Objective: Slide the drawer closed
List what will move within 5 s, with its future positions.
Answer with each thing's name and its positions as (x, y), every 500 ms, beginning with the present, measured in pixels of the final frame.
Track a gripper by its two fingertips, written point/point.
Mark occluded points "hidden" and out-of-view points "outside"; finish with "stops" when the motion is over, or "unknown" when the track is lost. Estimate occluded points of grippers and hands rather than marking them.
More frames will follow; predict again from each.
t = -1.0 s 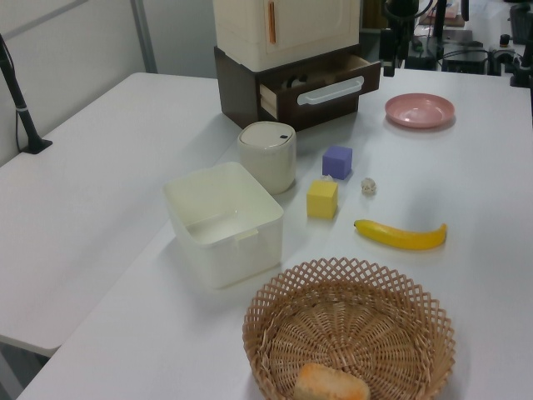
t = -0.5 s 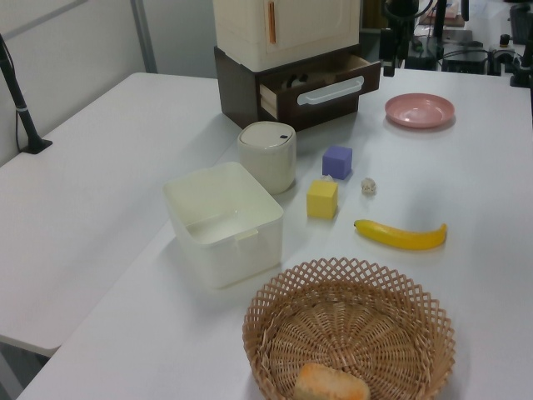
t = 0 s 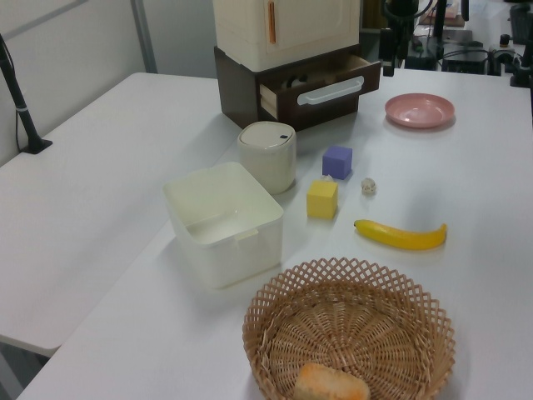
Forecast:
dark brown drawer with white handle: (321, 88) (321, 88) (321, 88) (321, 88) (321, 88) (321, 88) (321, 88) (321, 88) (315, 83) (306, 75) (306, 75)
gripper: (402, 60)/(389, 76) (397, 67)/(390, 77) (393, 75)/(393, 75) (392, 79)/(392, 79) (386, 87)/(386, 88) (369, 107)/(369, 107) (346, 105)/(346, 105) (341, 106)/(340, 106) (332, 100)/(331, 101) (318, 90)/(318, 90) (316, 91)/(316, 91)

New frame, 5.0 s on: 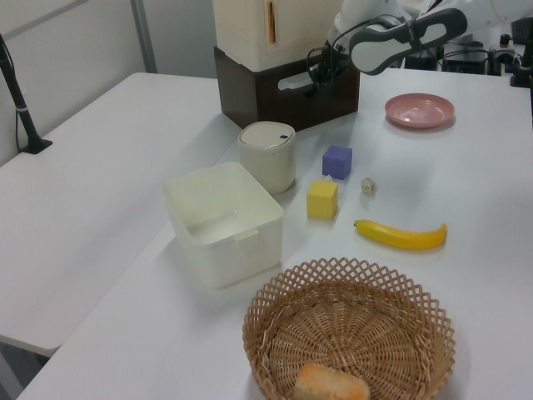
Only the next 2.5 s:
gripper: (316, 91)/(316, 91) (309, 98)/(309, 98) (329, 101)/(329, 101) (359, 99)/(358, 99) (389, 68)/(387, 70) (398, 58)/(387, 72)

